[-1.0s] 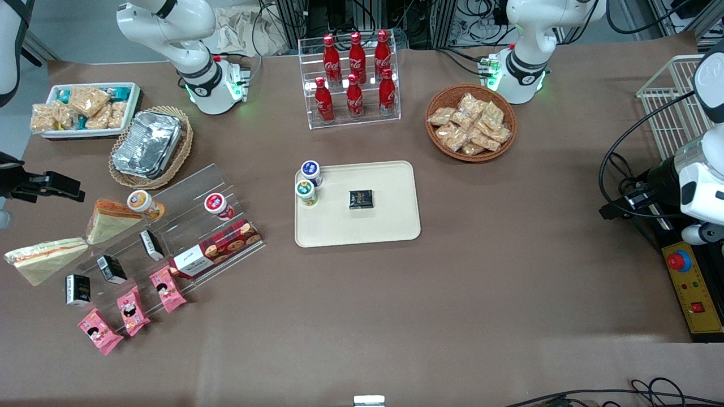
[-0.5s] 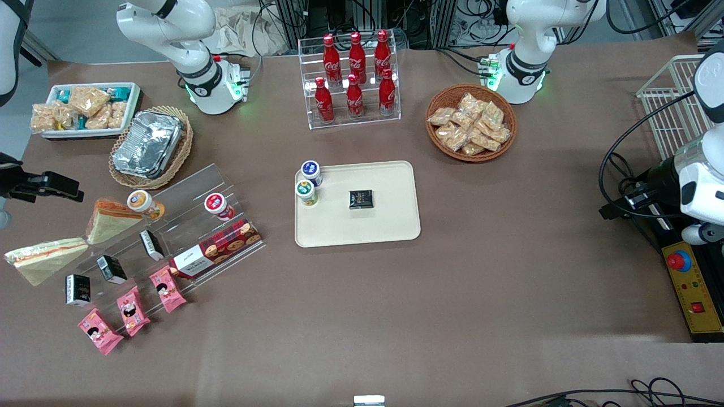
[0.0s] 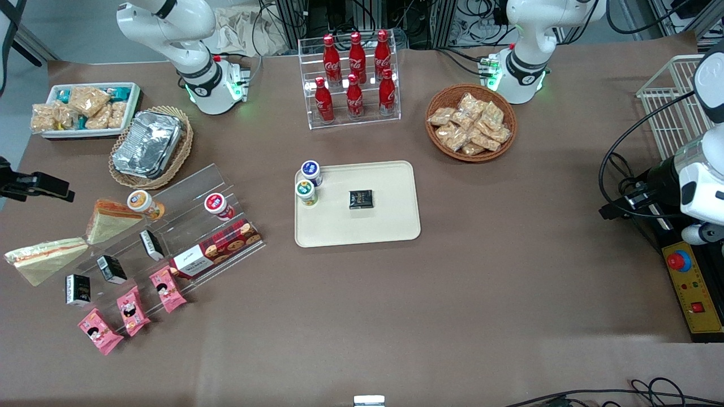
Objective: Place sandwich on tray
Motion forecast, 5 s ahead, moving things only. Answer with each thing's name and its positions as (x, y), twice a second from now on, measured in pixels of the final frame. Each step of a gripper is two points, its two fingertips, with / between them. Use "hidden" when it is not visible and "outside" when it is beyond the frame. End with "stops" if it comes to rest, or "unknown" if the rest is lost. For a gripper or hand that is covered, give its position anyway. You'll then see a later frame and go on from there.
wrapped triangular sandwich: (46, 260) (46, 260) (46, 260) (46, 260) (46, 260) (46, 260) (46, 260) (46, 261) (44, 258) (37, 250) (101, 247)
gripper: (30, 196)/(73, 197) outside/(34, 197) outside/(13, 224) outside (1, 223)/(8, 254) (18, 238)/(25, 268) (28, 248)/(35, 276) (39, 255)/(43, 272) (33, 257)/(35, 269) (21, 250)/(23, 258) (93, 250)/(94, 259)

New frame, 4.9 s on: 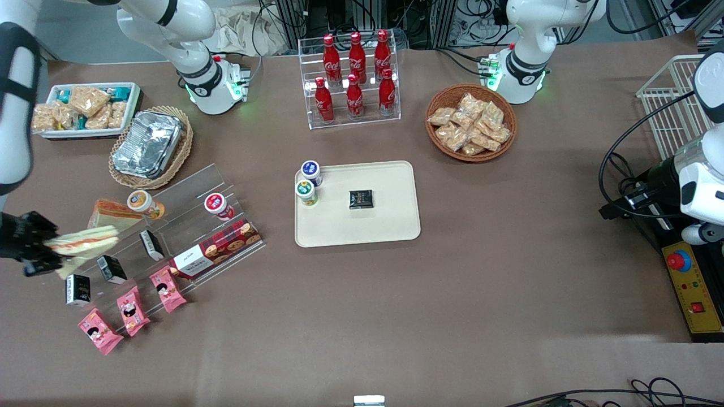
wrapped triangular sandwich: (79, 248) (156, 246) (245, 236) (323, 217) (350, 215) stops
gripper: (71, 249)/(72, 258) (145, 247)/(145, 256) (230, 236)/(231, 245) (314, 213)/(315, 221) (345, 213)/(345, 220) (347, 217)/(348, 224) (345, 215)/(347, 227) (345, 207)/(349, 235) (344, 203)/(348, 233) (294, 187)/(304, 219) (238, 181)/(267, 204)

